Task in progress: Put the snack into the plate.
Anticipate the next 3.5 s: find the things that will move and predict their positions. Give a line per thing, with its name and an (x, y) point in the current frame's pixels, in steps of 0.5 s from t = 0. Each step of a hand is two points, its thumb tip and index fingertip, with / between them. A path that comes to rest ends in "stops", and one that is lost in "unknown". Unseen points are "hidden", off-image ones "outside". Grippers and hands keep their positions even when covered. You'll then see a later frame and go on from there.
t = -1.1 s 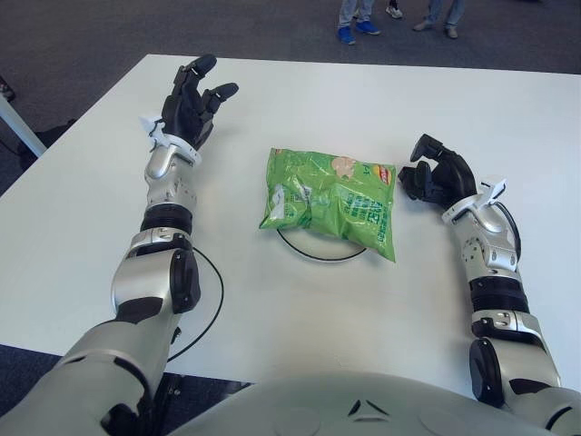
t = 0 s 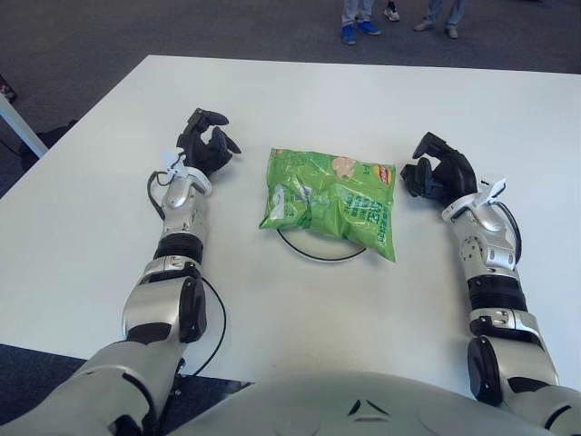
left robot hand: (227, 122)/(240, 153) (236, 137)/(239, 170) (240, 145)/(239, 176) (243, 145)/(241, 177) (244, 146)/(239, 178) (244, 147)/(238, 179) stops
right robot hand: (414, 158)/(409, 184) (417, 156)/(412, 183) (421, 156)/(416, 183) (423, 156)/(419, 183) stops

